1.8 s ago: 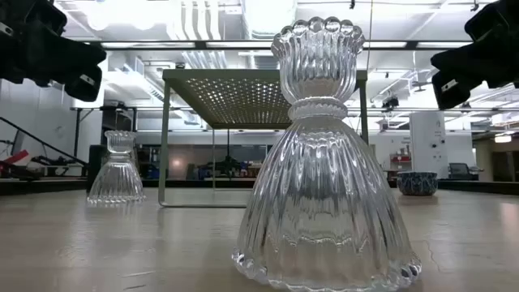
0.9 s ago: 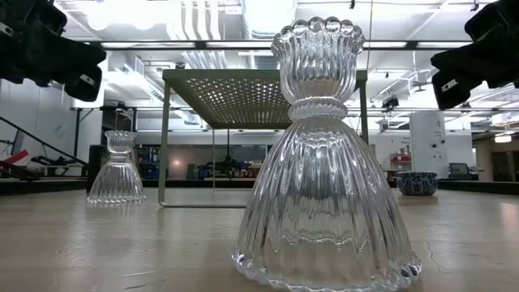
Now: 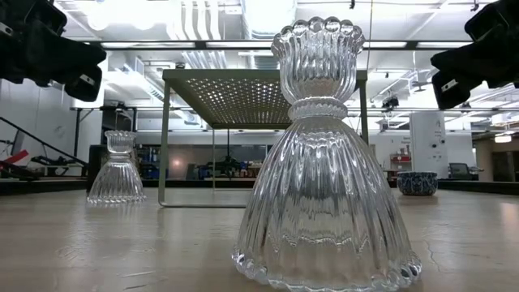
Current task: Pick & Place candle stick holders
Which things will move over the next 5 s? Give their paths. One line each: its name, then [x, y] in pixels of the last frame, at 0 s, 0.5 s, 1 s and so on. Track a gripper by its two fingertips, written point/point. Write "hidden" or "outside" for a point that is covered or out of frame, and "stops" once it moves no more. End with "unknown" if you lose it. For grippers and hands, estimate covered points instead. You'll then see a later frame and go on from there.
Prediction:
blue patterned candle bowl: [417, 183] [417, 183] [417, 183] [417, 183] [417, 183] [417, 183] [417, 183] [417, 183] [417, 183] [401, 183] [396, 182]
robot's right gripper: [431, 61]/[431, 62] [430, 23]/[430, 23] [412, 43]/[412, 43] [409, 114]/[409, 115] [402, 127]/[413, 135] [400, 155]/[424, 158] [404, 172]/[426, 173] [407, 187]/[428, 184] [410, 190]/[429, 187] [413, 190]/[427, 188] [408, 185]/[423, 184]

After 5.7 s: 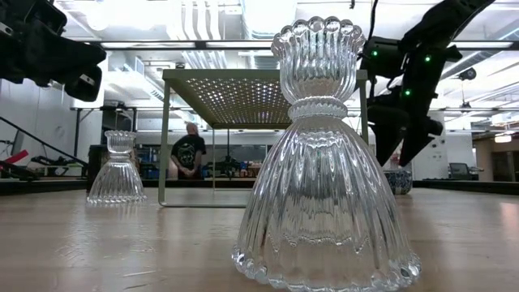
blue patterned candle bowl: [393, 182] [393, 182] [393, 182] [393, 182] [393, 182] [393, 182] [393, 182] [387, 169] [380, 156] [374, 143] [349, 101]
robot's right gripper: [379, 167]/[401, 166] [374, 170]/[396, 172] [380, 181]/[401, 182] [379, 184]/[401, 186] [382, 186]/[403, 188] [383, 186]/[400, 188] [385, 187]/[401, 189] [385, 188]/[401, 189] [379, 176]/[394, 177] [365, 148]/[379, 151] [341, 102]/[355, 108]

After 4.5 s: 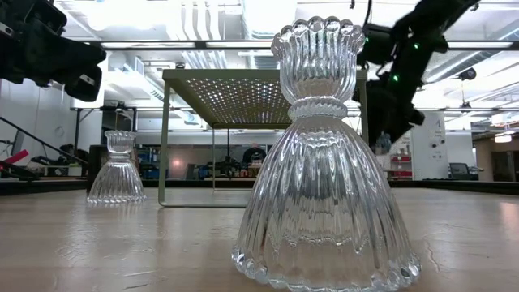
blue patterned candle bowl: [374, 143] [349, 101] hidden hidden hidden hidden hidden hidden hidden hidden hidden
robot's right gripper: [365, 148]/[379, 151] [341, 102]/[355, 108] [312, 92]/[325, 98] [296, 105]/[310, 110] [295, 108]/[308, 113] [292, 106]/[307, 113] [291, 105]/[306, 112] [320, 80]/[332, 91] [364, 57]/[368, 77] [496, 102]/[490, 121] outside

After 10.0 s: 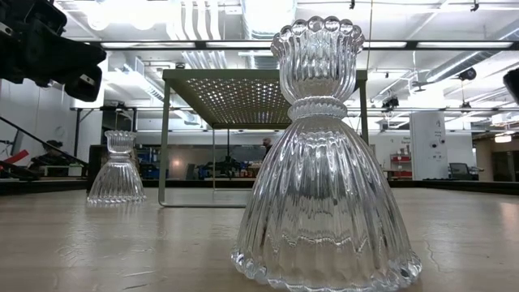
pale blue-grey candle holder: hidden [497, 122] [445, 92] [395, 66] hidden hidden hidden hidden hidden hidden hidden
robot's right gripper: outside outside [437, 78]/[445, 100] [355, 58]/[366, 77] [311, 79]/[325, 91] [297, 84]/[309, 95] [297, 88]/[311, 100] [298, 84]/[310, 95] [301, 57]/[312, 71] [334, 25]/[336, 47] outside

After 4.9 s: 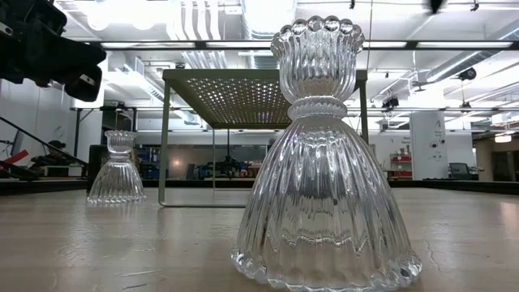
labelled scented candle tin: hidden hidden hidden hidden hidden hidden hidden [516, 146] [493, 135] [468, 142] [467, 167]
robot's right gripper: outside/[436, 13] outside outside outside outside outside outside outside [459, 157]/[477, 170] [417, 133]/[433, 141] [416, 133]/[432, 141]

